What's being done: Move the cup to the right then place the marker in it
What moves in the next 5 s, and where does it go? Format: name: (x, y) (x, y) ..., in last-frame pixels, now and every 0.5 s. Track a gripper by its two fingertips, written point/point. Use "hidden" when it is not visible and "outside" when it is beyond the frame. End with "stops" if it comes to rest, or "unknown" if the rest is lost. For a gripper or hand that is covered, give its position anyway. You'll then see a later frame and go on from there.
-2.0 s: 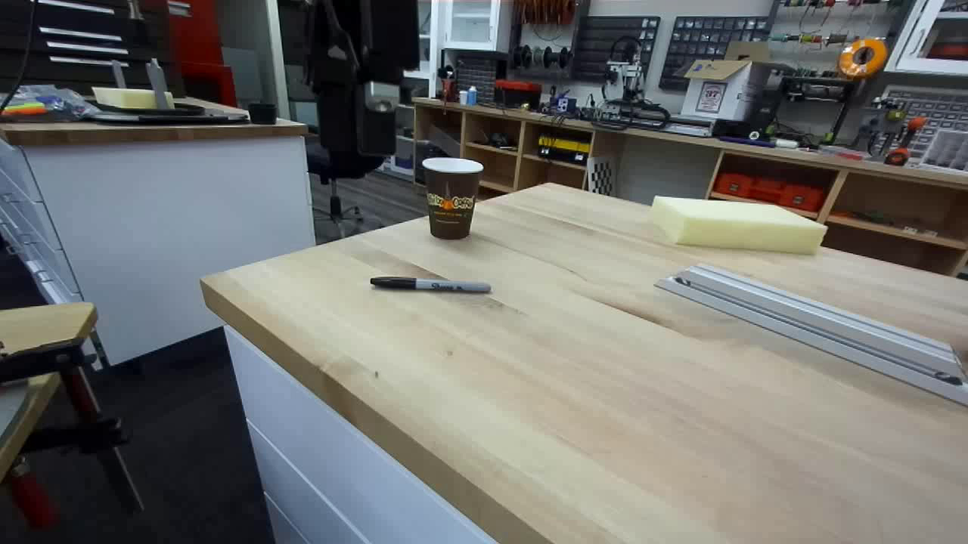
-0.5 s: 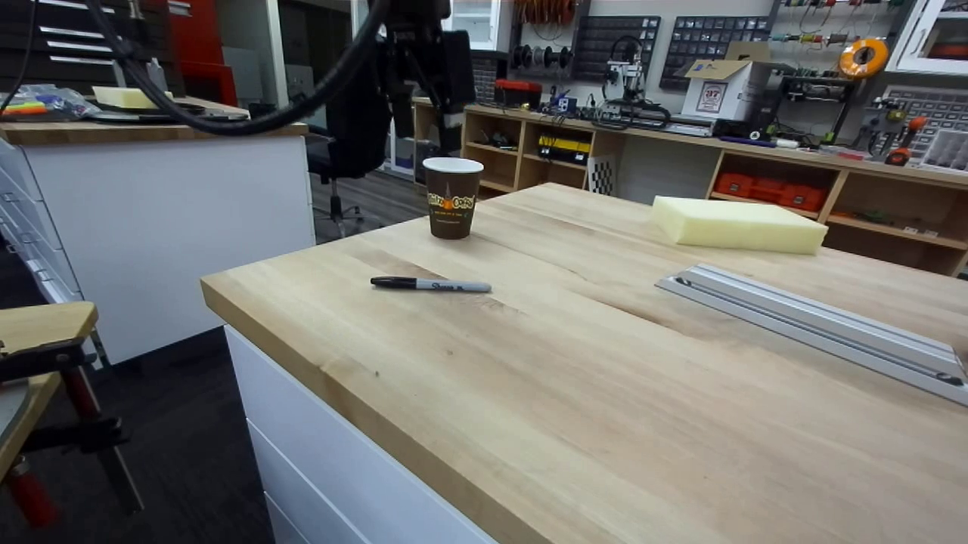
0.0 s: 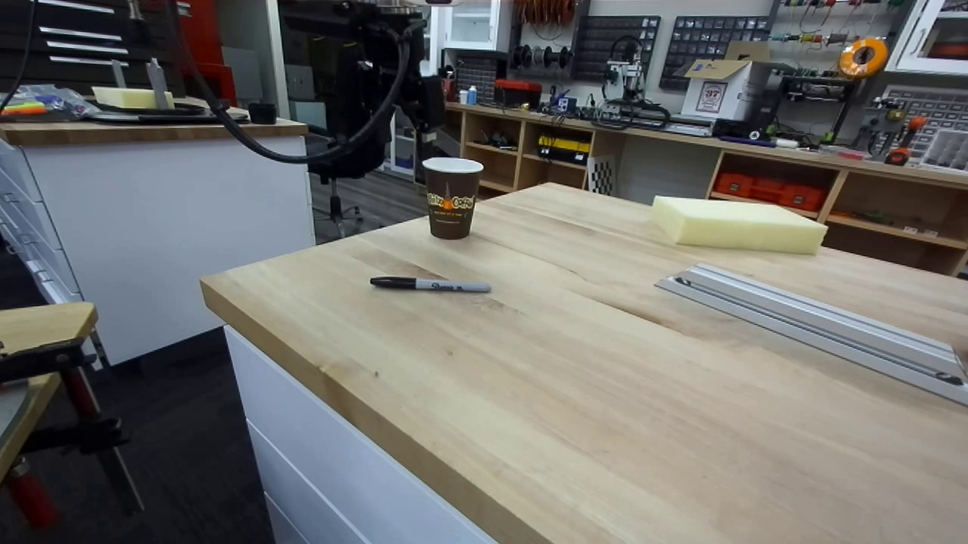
gripper: (425, 157)/(387, 142) (429, 151)/(392, 136) (445, 165)/(408, 150) (499, 146)/(458, 134) (512, 163)/(469, 147) (512, 173)/(467, 154) (505, 184)/(460, 164) (483, 197)/(455, 182) (470, 193)/(463, 190) (469, 185)/(468, 185) (482, 178)/(480, 177)

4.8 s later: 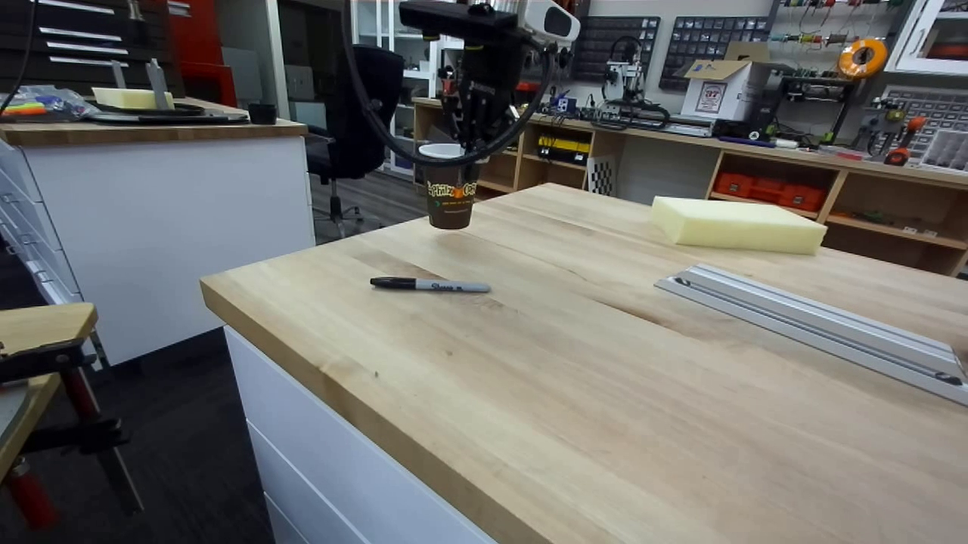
brown paper coffee cup: (449, 186) (483, 195) (516, 203) (551, 213) (614, 239) (627, 272) (626, 297) stops
gripper: (471, 179)/(470, 178) (502, 179)/(500, 178) (541, 186)/(539, 185) (577, 199)/(575, 198) (650, 226)/(647, 224) (660, 270)/(657, 269) (663, 289)/(641, 275) (698, 228)/(637, 204) (637, 157)/(573, 138) (537, 183)/(491, 158) (475, 190)/(444, 166)

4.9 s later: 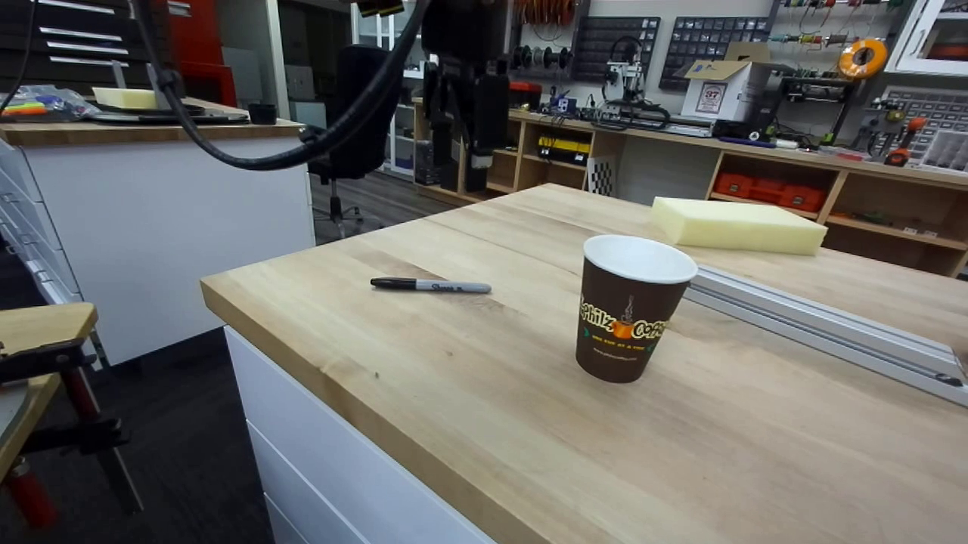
black and grey marker: (431, 284) (431, 284) (431, 284) (431, 284) (431, 284) (431, 284) (431, 284) (431, 284) (429, 282) (427, 280) (457, 265)
gripper: (475, 189)/(443, 166) (474, 206)/(451, 184) (462, 247)/(449, 220) (452, 273)/(441, 243) (444, 285)/(435, 263) (429, 294)/(422, 271) (427, 299)/(417, 266) (442, 295)/(432, 267) (448, 289)/(443, 277) (447, 285)/(445, 281) (456, 274)/(454, 270)

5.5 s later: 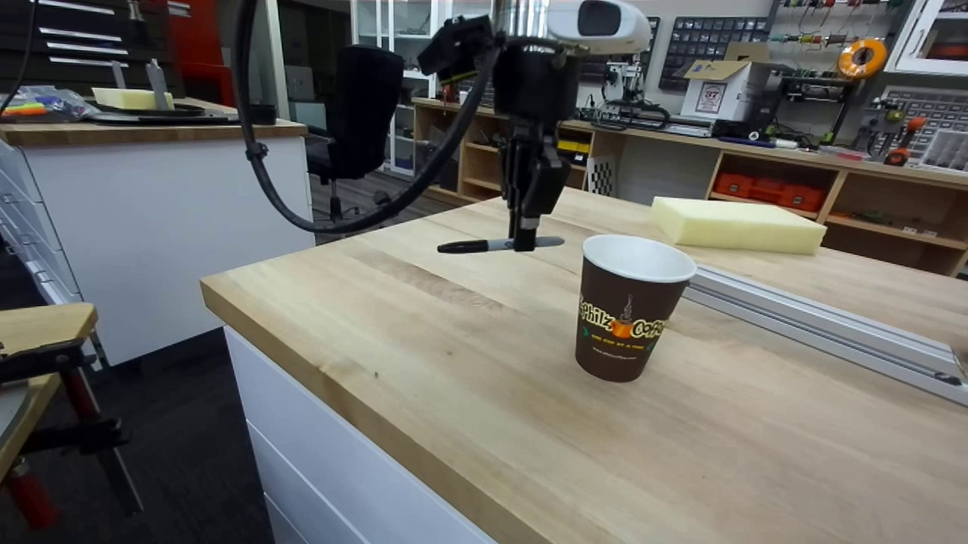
black and grey marker: (501, 245) (524, 231) (547, 216) (567, 206) (581, 204) (600, 206) (619, 209) (646, 217) (660, 233) (668, 235) (686, 230)
gripper: (522, 250)/(518, 246) (570, 226)/(565, 223) (582, 218)/(577, 215) (598, 210)/(592, 207) (608, 213)/(602, 210) (617, 221)/(611, 218) (645, 217)/(638, 214) (677, 224)/(669, 220) (684, 246)/(676, 242) (685, 246)/(677, 242) (705, 234)/(696, 231)

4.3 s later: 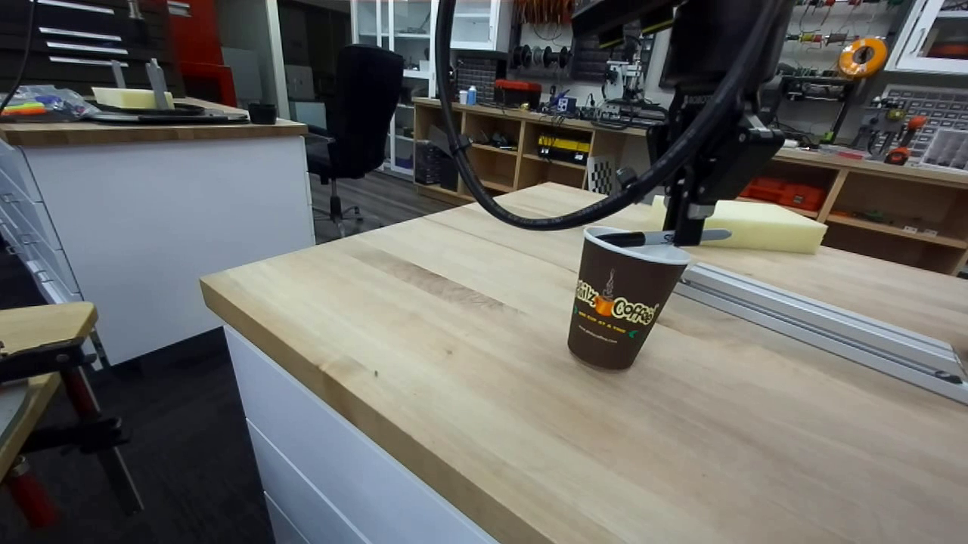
black and grey marker: (662, 237) (680, 232) (697, 227) (714, 213) (672, 193) (646, 199) (626, 210) (625, 210) (639, 210) (655, 209) (670, 207)
gripper: (685, 247)/(676, 243) (695, 238)/(686, 234) (725, 233)/(716, 229) (746, 219)/(736, 215) (699, 198)/(691, 195) (672, 200)/(665, 197) (652, 211)/(646, 208) (650, 212)/(643, 209) (670, 204)/(662, 201) (685, 209)/(678, 206) (700, 207)/(691, 204)

